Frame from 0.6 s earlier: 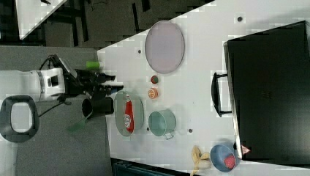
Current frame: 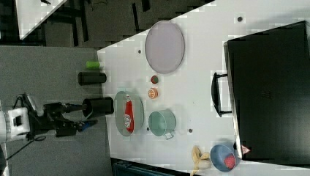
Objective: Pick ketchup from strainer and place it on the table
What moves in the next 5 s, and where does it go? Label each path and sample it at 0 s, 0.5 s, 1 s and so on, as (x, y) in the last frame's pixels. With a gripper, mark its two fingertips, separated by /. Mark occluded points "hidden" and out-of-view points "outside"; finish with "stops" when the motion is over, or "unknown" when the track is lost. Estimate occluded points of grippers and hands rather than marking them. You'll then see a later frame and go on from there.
red ketchup bottle: (129, 116) (129, 116) (129, 116) (129, 116) (129, 115) (129, 114) (129, 113) (120, 111) (95, 108) (95, 93) (118, 67)
black robot gripper: (87, 106)/(97, 122) (89, 115)/(98, 123) (91, 123)/(98, 124) (107, 126)/(113, 125) (121, 125)/(125, 124) (127, 124)/(130, 122) (133, 122)/(134, 121) (125, 122)/(126, 121) (101, 119)/(102, 118) (100, 106)/(102, 105) (122, 83)/(123, 83)

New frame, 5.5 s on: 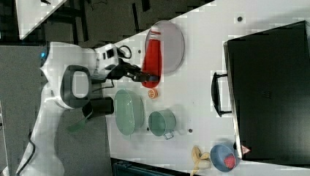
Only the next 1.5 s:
red ketchup bottle: (152, 61) (165, 73) (177, 85) (187, 85)
black robot gripper: (158, 78)/(157, 79) (170, 89)/(168, 89) (181, 99)/(179, 98) (190, 99)/(187, 98)

